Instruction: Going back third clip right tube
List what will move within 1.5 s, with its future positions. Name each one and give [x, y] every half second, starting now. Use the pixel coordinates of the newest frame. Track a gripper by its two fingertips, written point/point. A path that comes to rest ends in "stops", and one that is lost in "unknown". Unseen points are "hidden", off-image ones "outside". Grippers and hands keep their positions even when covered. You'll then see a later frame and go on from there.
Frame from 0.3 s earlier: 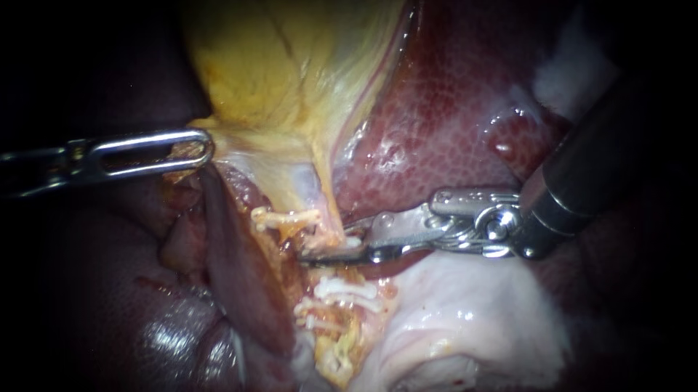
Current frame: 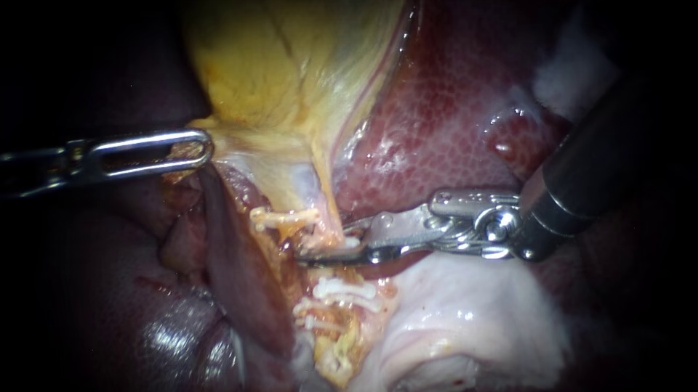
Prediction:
white surgical clip: [333, 248] [334, 236] [333, 237] [351, 241]
yellow gallbladder: [299, 81] [299, 81] [299, 81] [318, 82]
left gripper: [211, 145]/[207, 152] [209, 145]/[206, 152] [211, 147]/[207, 155] [277, 171]/[274, 179]
right gripper: [303, 250]/[297, 260] [334, 219]/[335, 277] [420, 192]/[419, 256] [426, 190]/[426, 257]

